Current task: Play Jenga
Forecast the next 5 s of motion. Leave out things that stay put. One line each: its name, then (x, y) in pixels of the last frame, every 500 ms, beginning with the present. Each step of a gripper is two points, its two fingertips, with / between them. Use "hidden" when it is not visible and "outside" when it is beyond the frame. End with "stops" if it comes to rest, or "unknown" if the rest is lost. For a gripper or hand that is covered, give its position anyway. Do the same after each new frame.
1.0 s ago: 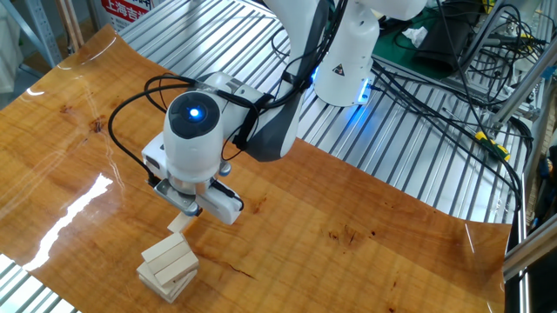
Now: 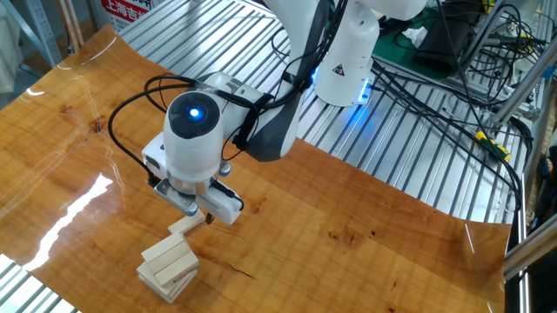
gripper: (188, 206)/(197, 212) (178, 196)/(210, 218) (179, 192)/(213, 214) (182, 188)/(219, 206) (182, 187)/(219, 205) (182, 187)/(219, 205) (182, 187)/(219, 205) (202, 192)/(202, 192) (203, 188)/(203, 188) stops

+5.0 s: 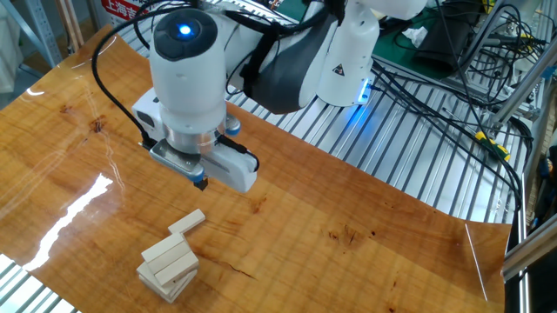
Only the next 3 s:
gripper: (200, 185)/(200, 185) (201, 183)/(201, 183) (202, 164)/(202, 164) (218, 145)/(218, 145) (239, 143)/(239, 143) stops

